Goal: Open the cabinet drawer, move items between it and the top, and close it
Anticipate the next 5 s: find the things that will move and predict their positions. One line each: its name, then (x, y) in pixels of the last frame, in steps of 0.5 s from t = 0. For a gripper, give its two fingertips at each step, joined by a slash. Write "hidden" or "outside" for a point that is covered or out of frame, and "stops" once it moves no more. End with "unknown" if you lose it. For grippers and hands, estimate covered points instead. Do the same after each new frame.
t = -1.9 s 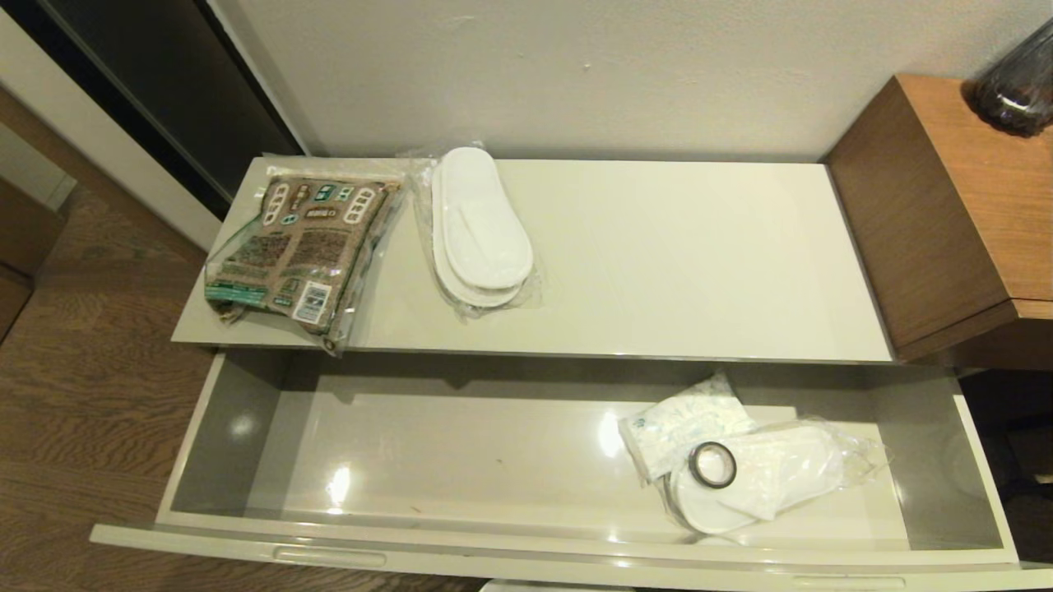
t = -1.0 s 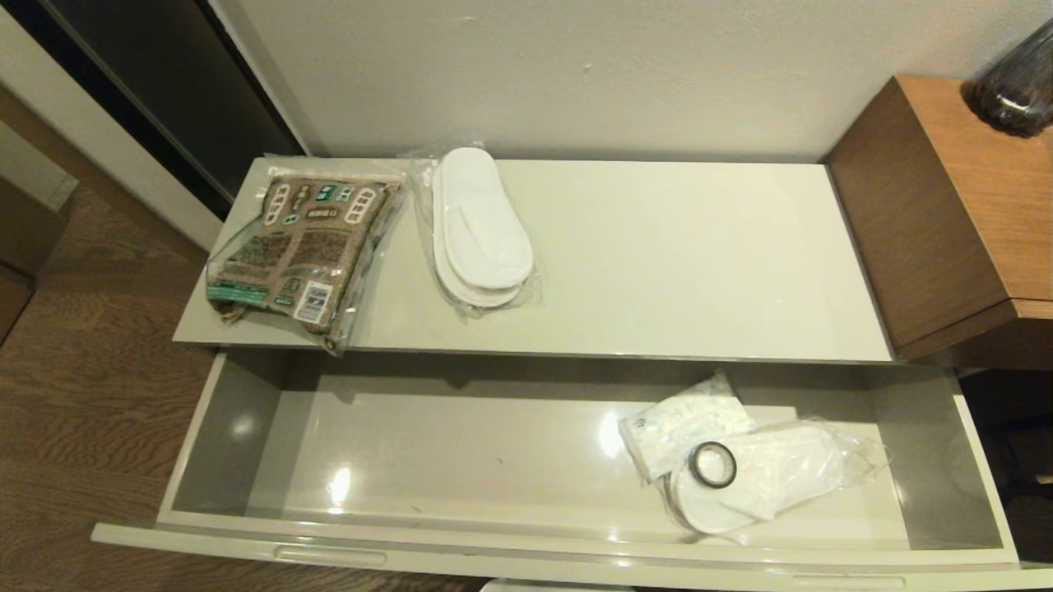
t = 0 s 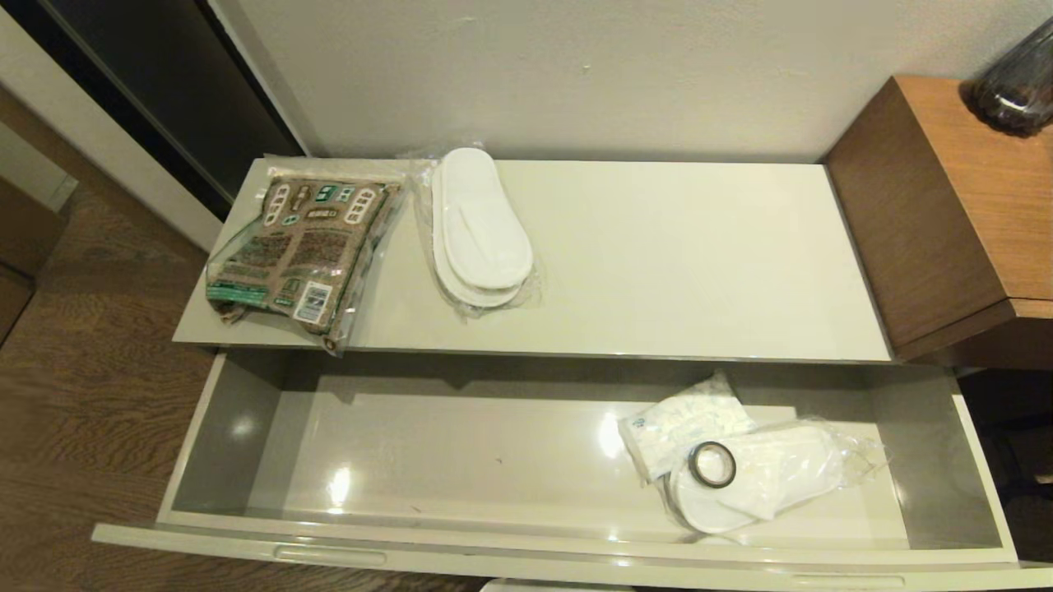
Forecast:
robot's left gripper: outside outside outside outside outside (5, 451)/(10, 451) (281, 303)/(284, 302) (409, 259)/(412, 258) (436, 269)/(468, 260) (435, 254)/(488, 228) (438, 273)/(497, 246)

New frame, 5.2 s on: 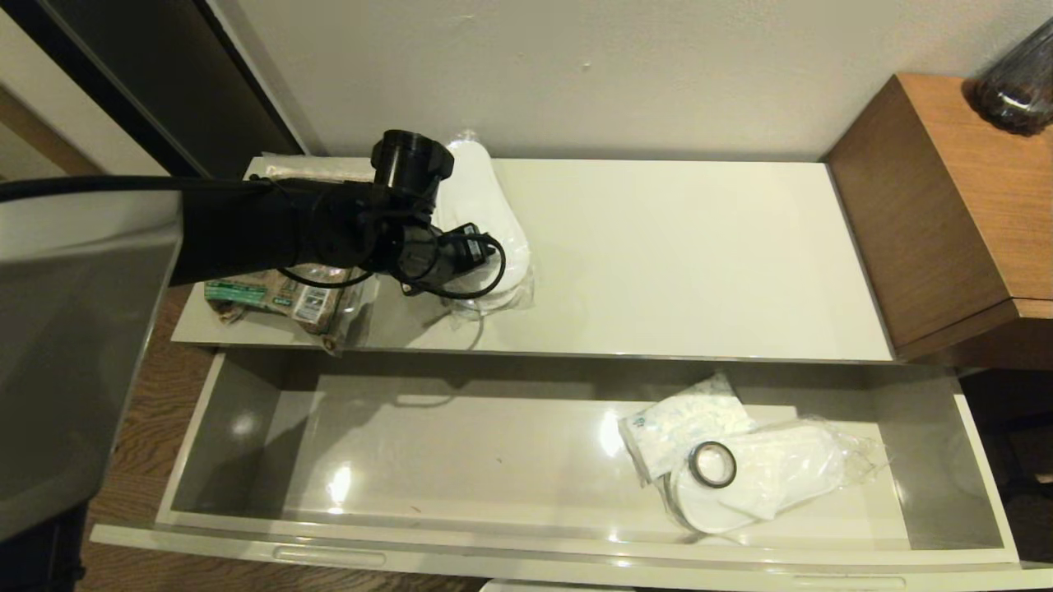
white slippers in plastic wrap: (477, 225) (480, 228) (479, 224) (490, 238) (508, 304) (533, 385) (537, 394) (564, 414) (572, 418) (554, 425) (513, 441)
robot's left gripper: (436, 281)/(498, 256) (435, 279)/(500, 259) (448, 269)/(484, 259) (481, 268)/(494, 265) (483, 332)/(497, 330) (502, 431)/(518, 436) (494, 430)/(503, 444) (505, 440)/(510, 455) (502, 451)/(507, 465) (503, 453)/(509, 467) (495, 437)/(523, 496)

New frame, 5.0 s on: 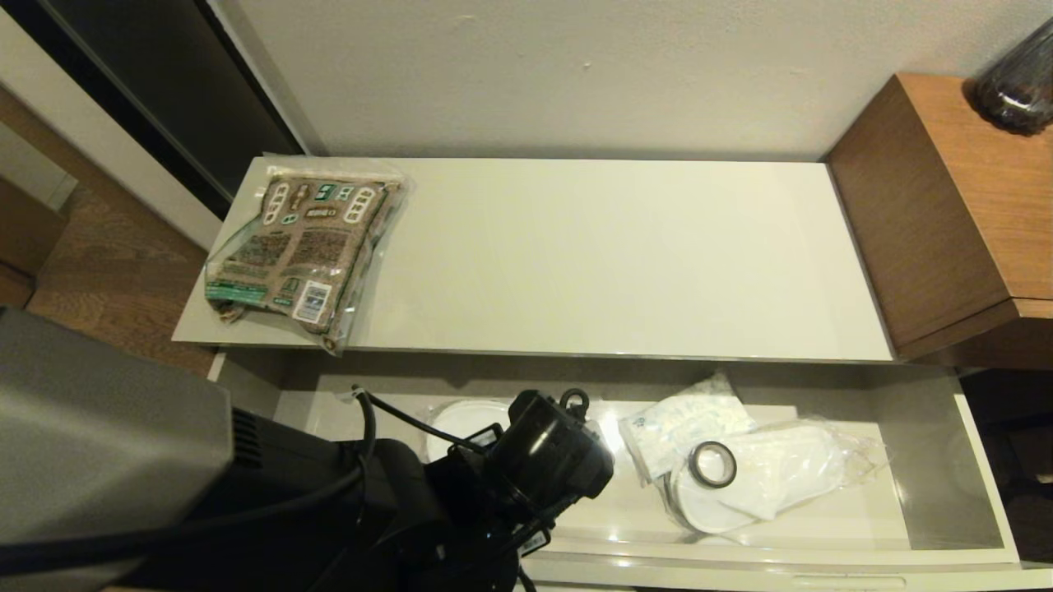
robot's left gripper: (495, 437)/(523, 496) (395, 348)/(463, 394) (177, 328)/(281, 326) (178, 305)/(241, 279) (261, 280)/(263, 277) (211, 318)/(219, 301) (199, 343)/(222, 288) (235, 338)/(263, 276) (248, 323)/(278, 260) (261, 298)/(282, 236) (286, 307)/(304, 247)

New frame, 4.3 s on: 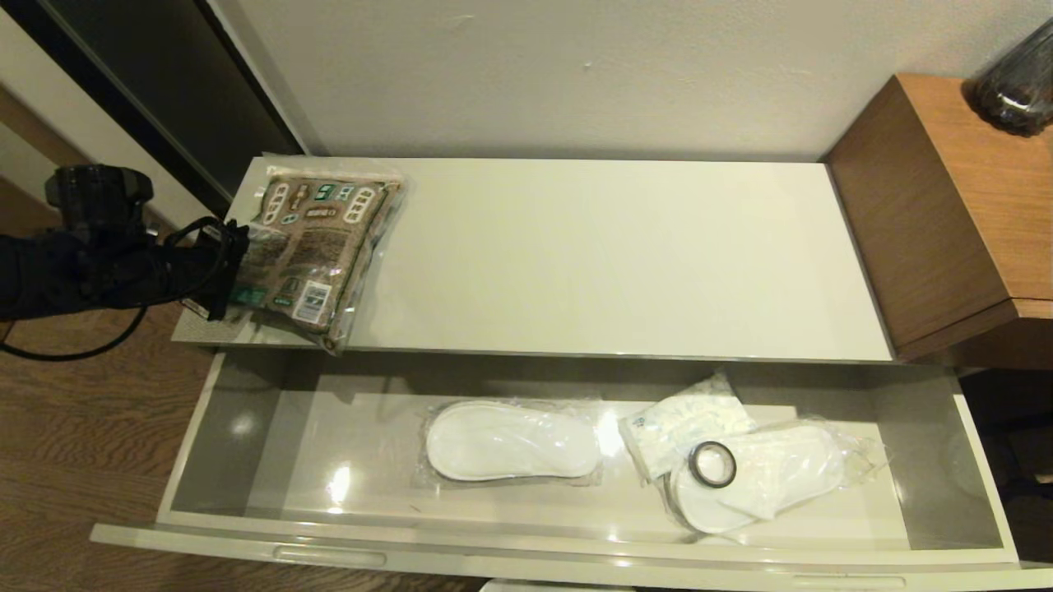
brown printed plastic package: (306, 252) (310, 250) (315, 249) (320, 249) (328, 252) (343, 273) (333, 342) (317, 407) (307, 459) (329, 476) (357, 472)
robot's left gripper: (257, 303)/(280, 240) (276, 306)/(296, 245) (299, 312)/(316, 253) (306, 320)/(321, 276) (313, 314)/(323, 287) (316, 289)/(319, 282) (292, 315)/(297, 307) (257, 392)/(263, 382) (266, 450)/(273, 439) (295, 486)/(302, 476) (343, 459)/(350, 451)

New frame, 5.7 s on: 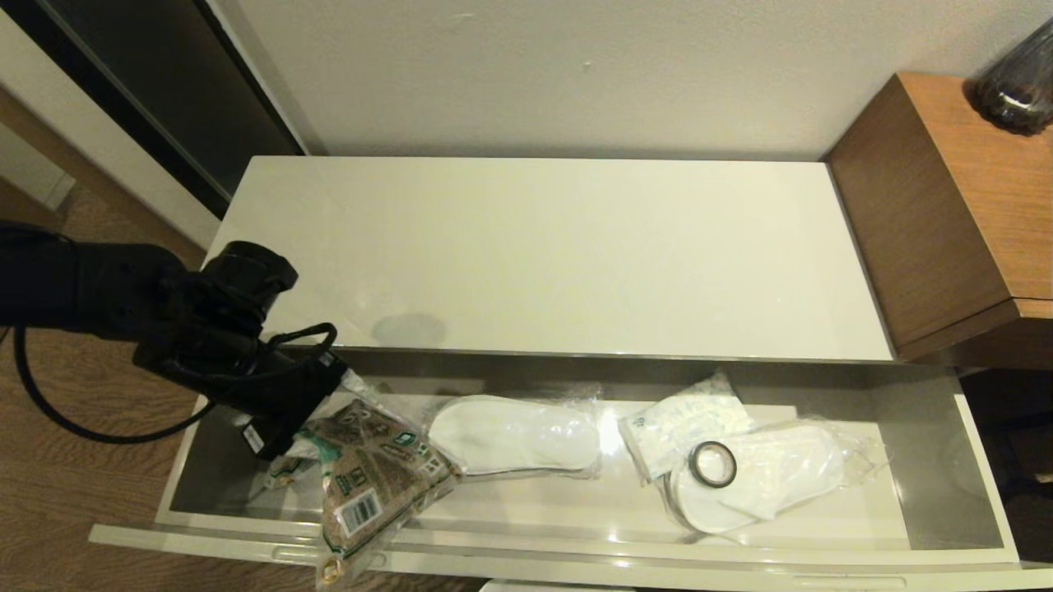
white slippers in plastic wrap: (513, 436) (517, 439) (518, 441) (518, 441) (518, 441) (518, 441) (518, 441) (520, 435) (522, 373) hidden hidden
brown printed plastic package: (365, 469) (334, 449) (326, 442) (326, 442) (326, 442) (326, 442) (326, 442) (328, 435) (341, 373) hidden hidden
glossy white cabinet drawer: (579, 467) (579, 467) (579, 467) (579, 467) (579, 467) (579, 467) (579, 467) (579, 462) (581, 414) (581, 377) (581, 373)
robot's left gripper: (334, 455)/(374, 404) (309, 431)/(363, 361) (269, 479)/(335, 395) (220, 535)/(275, 471) outside outside outside (270, 576)/(273, 574) (281, 467)/(284, 466) (284, 339)/(287, 337) (196, 326)/(200, 323)

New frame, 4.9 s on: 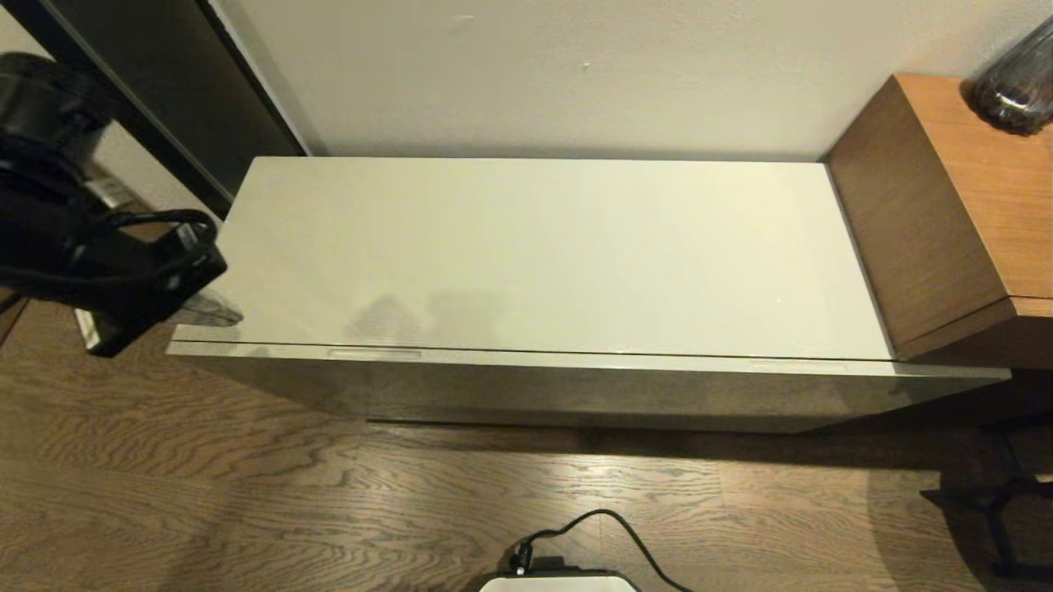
robot's left gripper: (231, 321)/(235, 318) outside outside outside outside outside stops

